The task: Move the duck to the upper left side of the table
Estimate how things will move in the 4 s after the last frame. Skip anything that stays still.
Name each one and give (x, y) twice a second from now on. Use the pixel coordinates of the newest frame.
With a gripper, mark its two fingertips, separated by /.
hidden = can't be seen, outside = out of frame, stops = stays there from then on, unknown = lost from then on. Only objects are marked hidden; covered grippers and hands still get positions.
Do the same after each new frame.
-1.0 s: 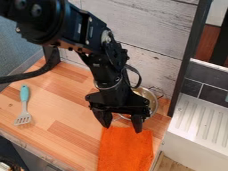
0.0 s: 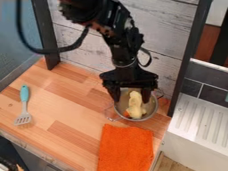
yellow plush duck: (135, 106) (135, 106) (135, 106) (136, 107) (125, 98) (97, 79) (63, 70) (58, 74) (56, 77)
black robot gripper: (116, 101)/(146, 103) (120, 105)/(145, 108) (124, 110)/(144, 112) (129, 109)/(141, 110) (119, 99)/(130, 100) (91, 80)/(100, 79) (57, 72)/(67, 71) (52, 76)/(62, 74) (49, 80)/(62, 78)

